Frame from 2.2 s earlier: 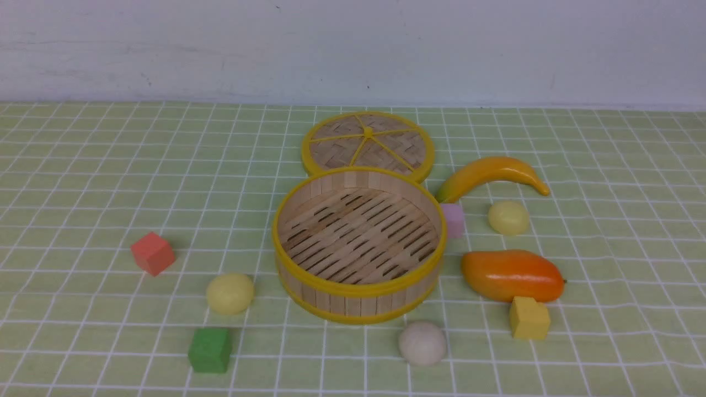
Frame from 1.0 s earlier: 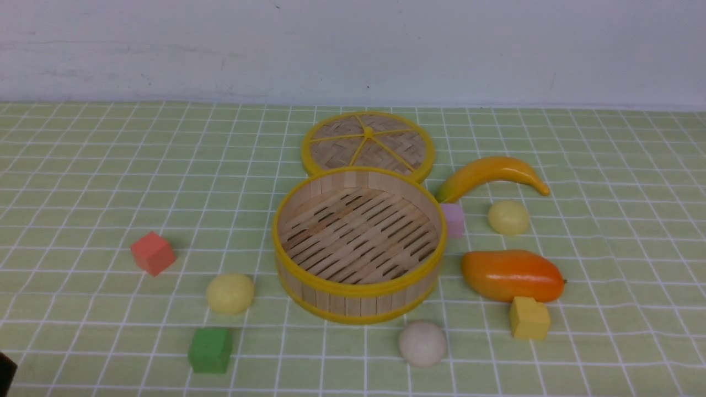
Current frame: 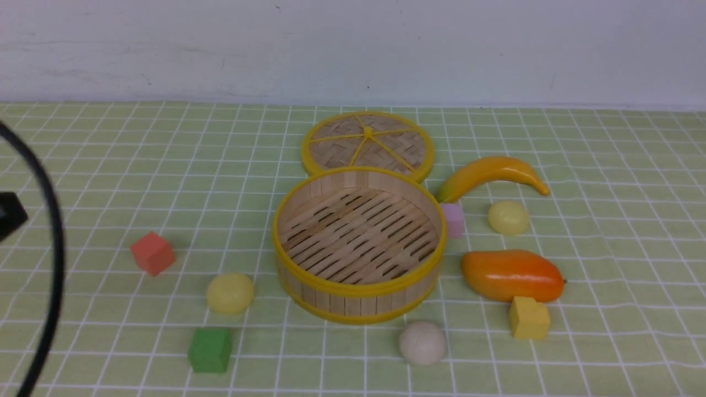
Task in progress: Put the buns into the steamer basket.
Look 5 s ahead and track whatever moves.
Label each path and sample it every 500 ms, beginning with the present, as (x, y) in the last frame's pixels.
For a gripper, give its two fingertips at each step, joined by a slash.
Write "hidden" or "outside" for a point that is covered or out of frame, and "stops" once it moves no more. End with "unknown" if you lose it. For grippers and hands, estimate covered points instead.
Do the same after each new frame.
yellow bun: (231, 293) (231, 293) (231, 293) (231, 293) (232, 283) (282, 237) (317, 226) (319, 246) stops
robot's left gripper: outside/(7, 184) (123, 224)/(147, 215) (232, 249)/(254, 246) (237, 275)/(258, 273) (244, 284)/(244, 284) (280, 189)/(280, 189) (321, 218)/(330, 217) (235, 127)/(274, 123) outside outside outside

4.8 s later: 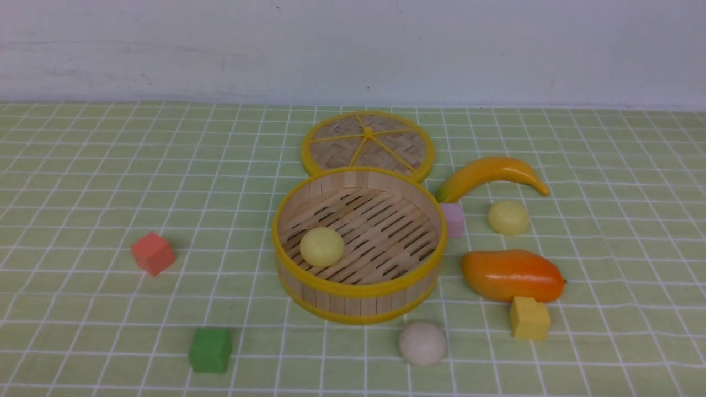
robot's right gripper: outside outside outside outside outside outside outside (609, 263)/(634, 272) (412, 313)/(432, 308) (407, 334)/(427, 329) (419, 338)/(420, 338)

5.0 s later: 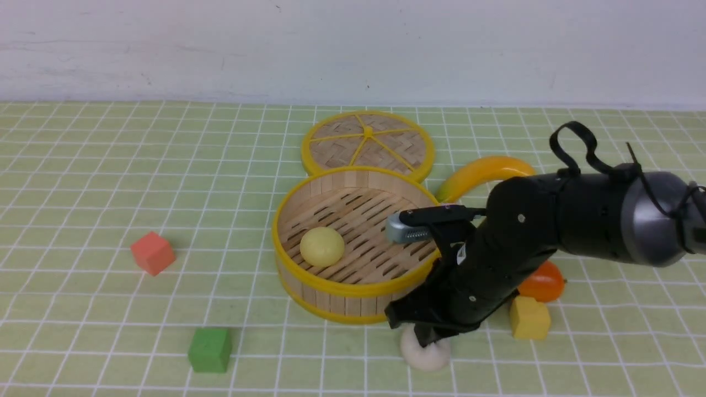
white bun: (426, 346) (392, 244) (372, 237) (368, 256) stops
yellow bun: (509, 217) (509, 217) (509, 217) (509, 217) (509, 217) (509, 217) (509, 218) (508, 219) (503, 169) (420, 194) (405, 203)
robot's right gripper: (419, 338)/(420, 338) (390, 221)/(391, 220) (373, 246)/(377, 244) (371, 242)/(398, 232) (498, 156)/(530, 156) (506, 191)/(528, 196) (507, 206)/(522, 209) (512, 211)/(512, 211) (508, 152)/(508, 153) (412, 167)/(413, 167) (402, 190)/(410, 191)

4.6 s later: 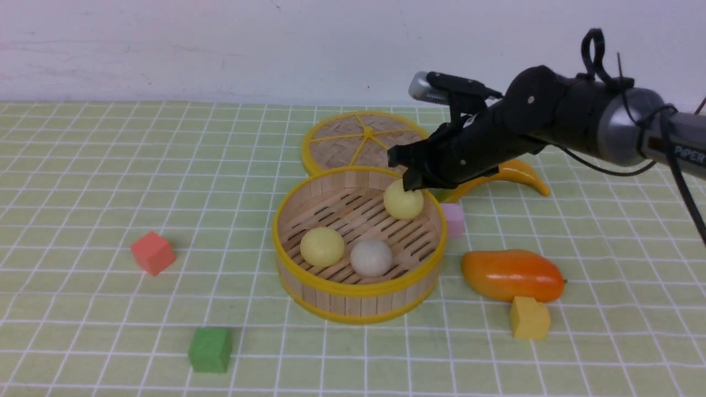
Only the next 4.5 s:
robot's right gripper: (407, 182)/(407, 182) (401, 191)/(413, 191) (519, 120)/(542, 119) outside outside outside outside stops

